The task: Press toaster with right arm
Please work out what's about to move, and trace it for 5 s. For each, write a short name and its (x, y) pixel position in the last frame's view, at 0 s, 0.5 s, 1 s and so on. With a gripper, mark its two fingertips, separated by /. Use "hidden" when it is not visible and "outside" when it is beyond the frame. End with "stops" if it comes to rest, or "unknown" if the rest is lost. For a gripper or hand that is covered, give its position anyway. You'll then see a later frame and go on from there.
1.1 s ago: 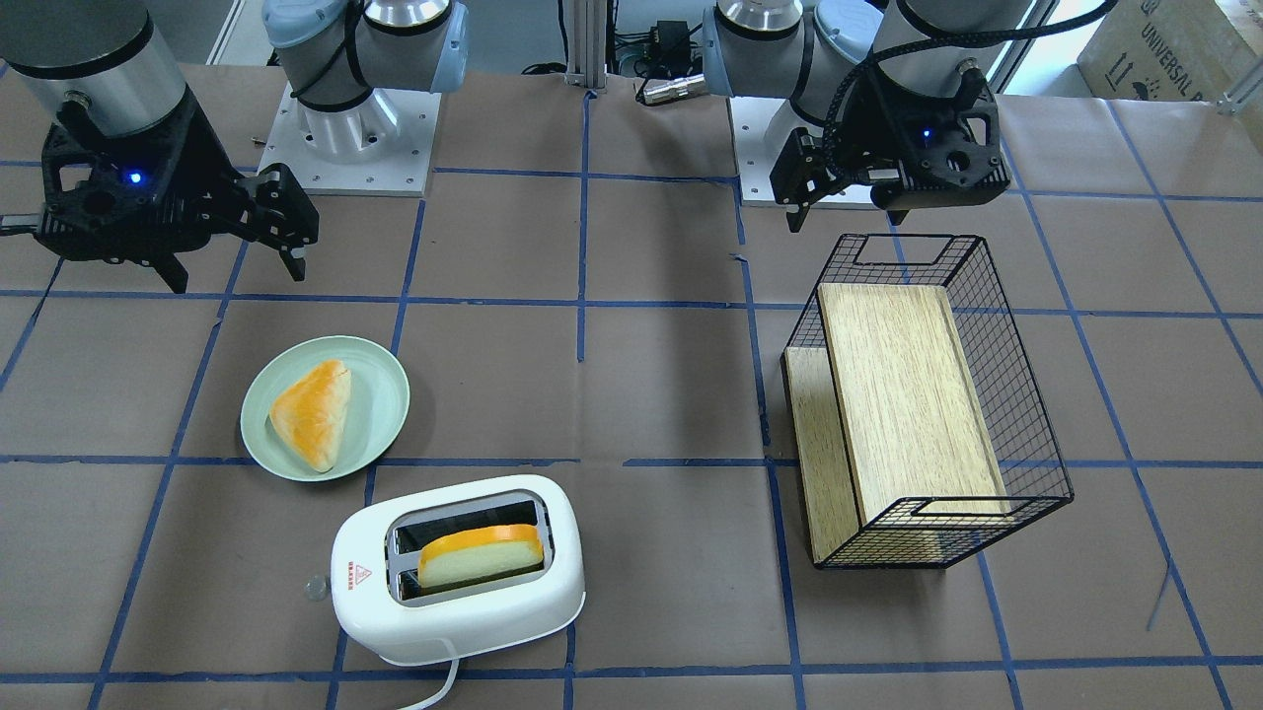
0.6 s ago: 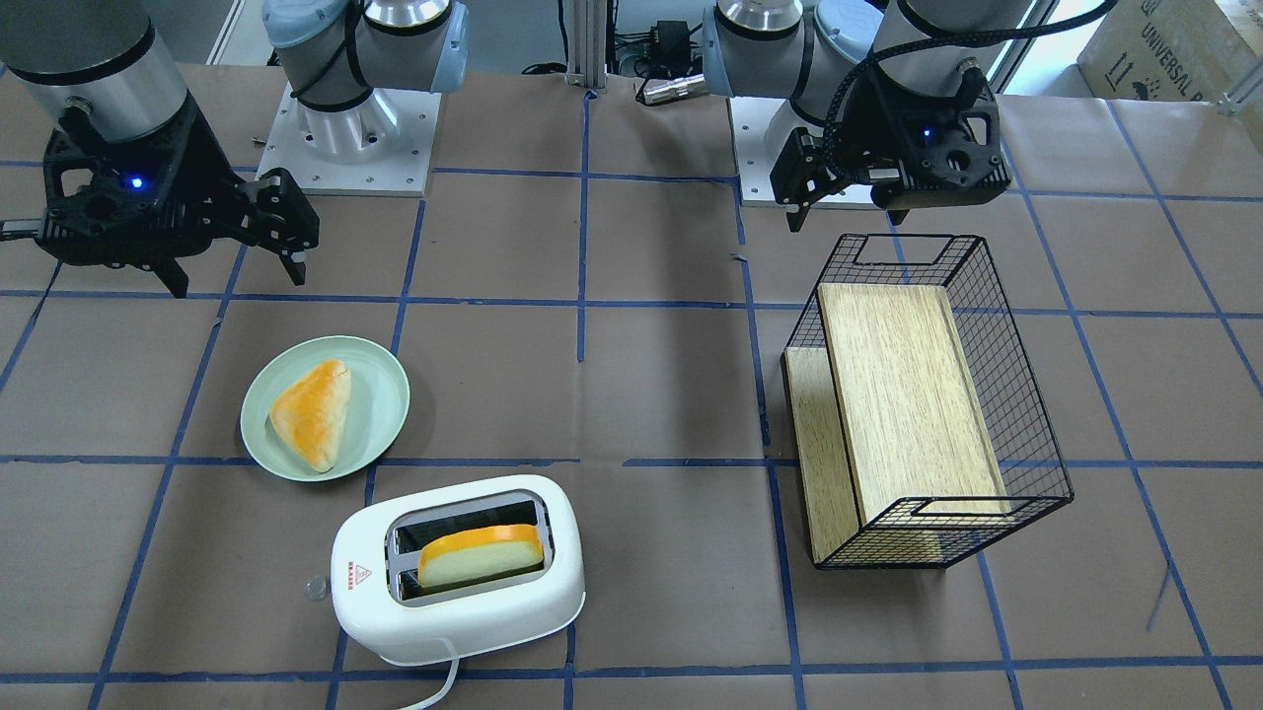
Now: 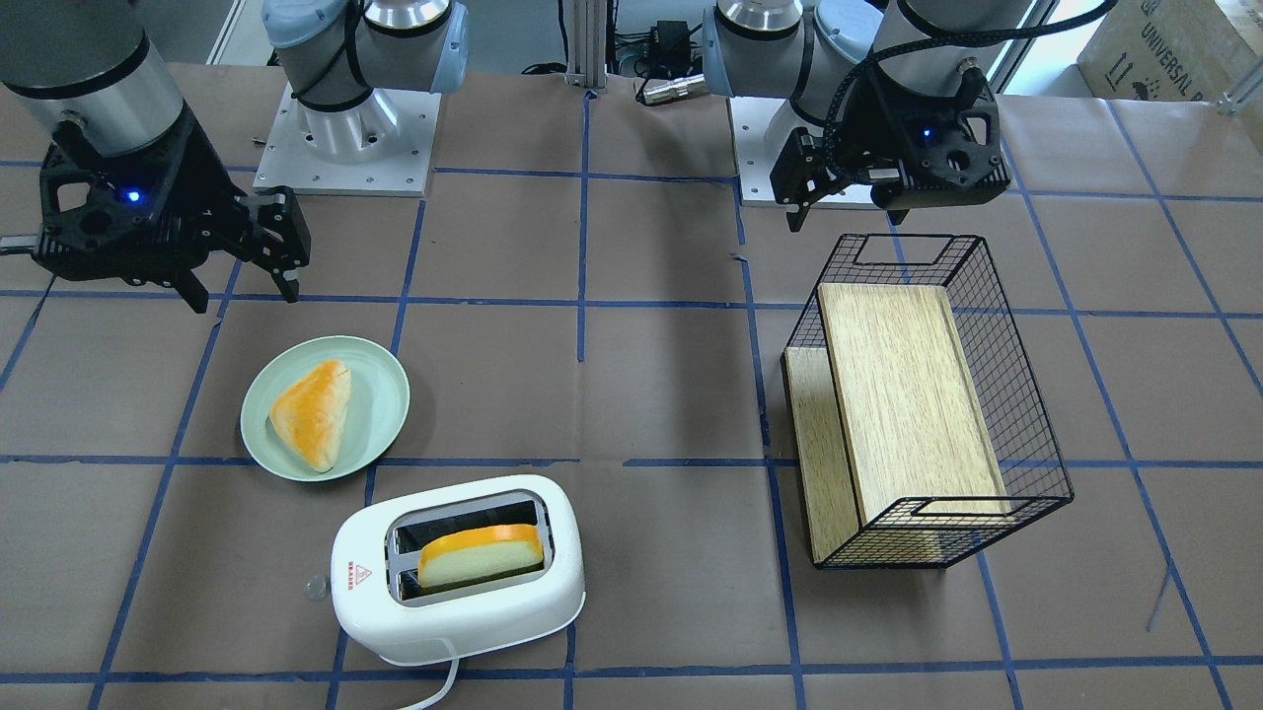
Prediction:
robot's right gripper: (297, 299)/(206, 309) (258, 399)/(246, 401) (276, 518)/(275, 518) (292, 549)/(291, 549) (309, 561)/(308, 561) (310, 579)/(309, 579) (313, 583)/(313, 583) (320, 585)/(320, 585) (329, 589)/(329, 589) stops

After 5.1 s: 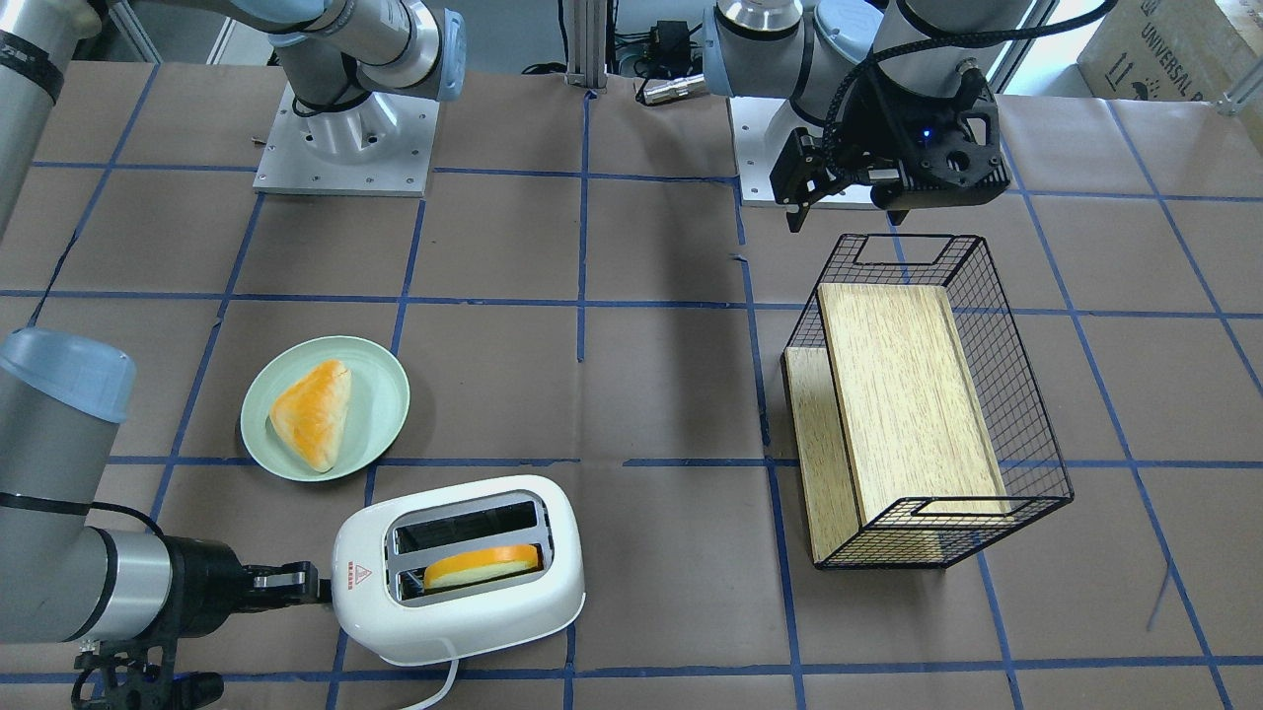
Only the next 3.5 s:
robot's right gripper: (328, 592)/(326, 593) (285, 594)/(226, 608) (307, 500)/(190, 530) (323, 326)/(209, 349) (324, 245)/(214, 263) stops

